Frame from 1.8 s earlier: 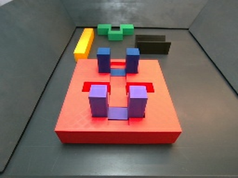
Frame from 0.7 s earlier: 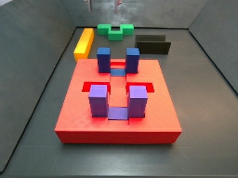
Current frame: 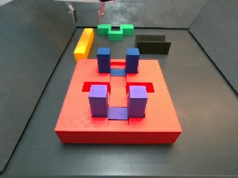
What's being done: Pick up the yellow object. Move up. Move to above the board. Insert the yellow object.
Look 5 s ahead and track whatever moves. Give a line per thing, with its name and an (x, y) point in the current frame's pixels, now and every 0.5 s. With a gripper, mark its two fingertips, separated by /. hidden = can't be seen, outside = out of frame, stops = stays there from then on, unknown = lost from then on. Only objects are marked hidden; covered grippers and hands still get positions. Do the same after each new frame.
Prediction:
yellow rectangular bar: (84, 44) (84, 44) (84, 44) (84, 44) (84, 44) (84, 44) (83, 44) (83, 44) (83, 43) (83, 39) (78, 12)
gripper: (98, 23)/(75, 21) (91, 32)/(70, 31) (92, 34)/(71, 34) (96, 38)/(74, 38) (95, 44)/(75, 44) (95, 44)/(75, 43) (89, 44)/(80, 43) (89, 43)/(79, 43) (88, 42)/(78, 42) (90, 41)/(80, 40) (86, 18)/(76, 18)

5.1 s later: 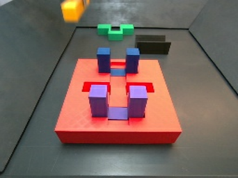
yellow rectangular bar: (76, 5) hidden hidden hidden hidden hidden hidden (111, 24) (113, 41) (113, 49) (116, 55)
gripper: (84, 7)/(73, 7) outside outside outside outside outside (122, 6)/(101, 8) (125, 20)/(104, 21) (126, 36)/(106, 35) (125, 46)/(105, 44) (127, 50)/(108, 49)

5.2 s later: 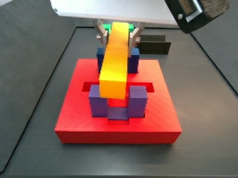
yellow rectangular bar: (116, 57) (119, 60) (121, 63) (121, 66) (122, 70) (119, 71) (121, 76) (122, 79) (120, 83) (120, 87) (120, 90)
gripper: (127, 53)/(108, 52) (127, 57)/(109, 56) (127, 59)/(109, 58) (127, 64)/(109, 63) (129, 65)/(111, 64) (126, 66)/(108, 65) (128, 71)/(112, 70) (129, 75)/(112, 73) (126, 77)/(110, 75) (126, 80)/(110, 79) (126, 84)/(110, 83)

